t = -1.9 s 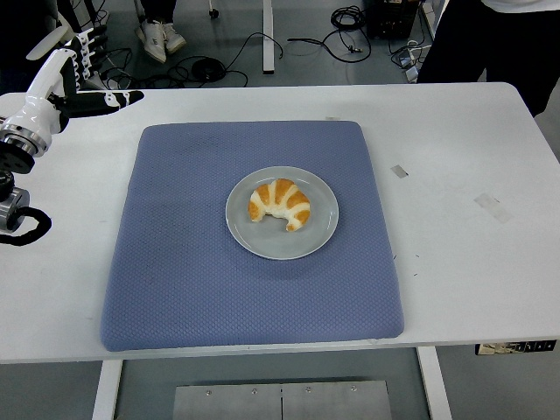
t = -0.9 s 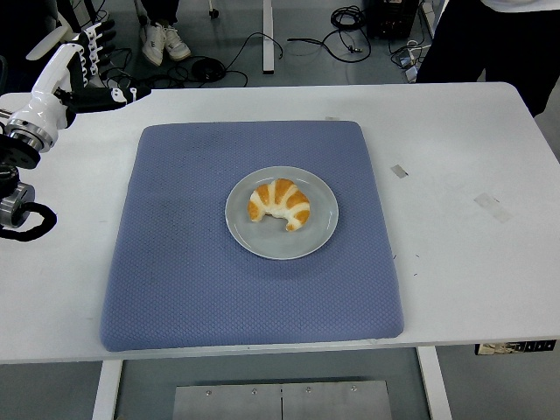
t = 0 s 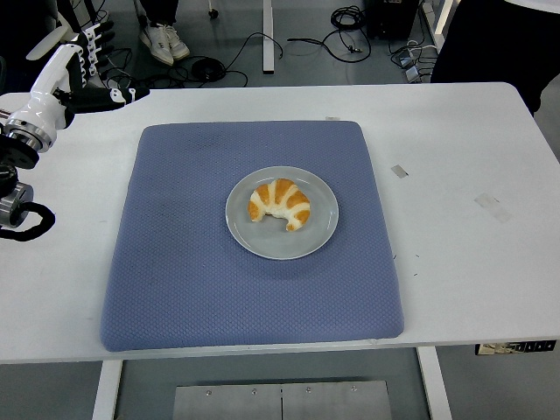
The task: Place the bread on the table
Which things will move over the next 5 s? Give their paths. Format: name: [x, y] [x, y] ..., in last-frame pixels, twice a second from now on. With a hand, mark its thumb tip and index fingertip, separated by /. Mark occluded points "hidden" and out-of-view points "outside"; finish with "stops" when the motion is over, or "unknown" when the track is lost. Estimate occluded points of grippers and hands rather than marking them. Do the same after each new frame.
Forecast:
black and white robot hand: [150, 91]/[114, 24] [158, 85]/[125, 15] [206, 108]/[191, 30] [234, 137]/[233, 58] [268, 172]/[280, 96] [279, 201]/[300, 129] [272, 217]/[298, 151] [272, 220]/[300, 156] [273, 221]/[301, 159] [276, 231]/[305, 171] [274, 230]/[300, 188]

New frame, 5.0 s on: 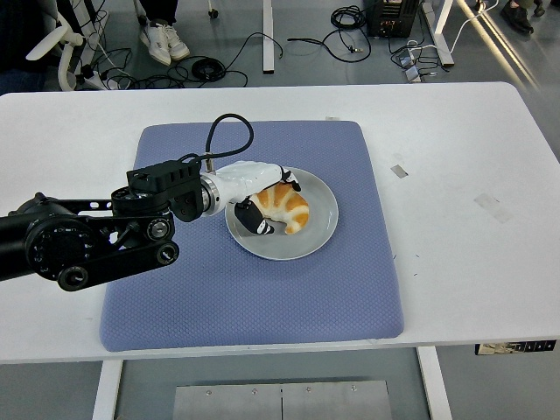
croissant bread: [279, 206] [276, 211] [271, 209] [244, 172] [202, 143] [171, 150] [169, 163] [169, 169] [170, 171] [169, 175] [167, 177]
black and white robot hand: [274, 230]/[300, 190] [270, 225]/[293, 197] [265, 222]/[288, 196] [239, 186]/[260, 158] [199, 158]/[217, 128] [169, 163]/[185, 135] [168, 177]/[183, 148] [168, 183]/[183, 152] [170, 183]/[185, 143] [169, 163]/[177, 103] [154, 95]/[139, 30]

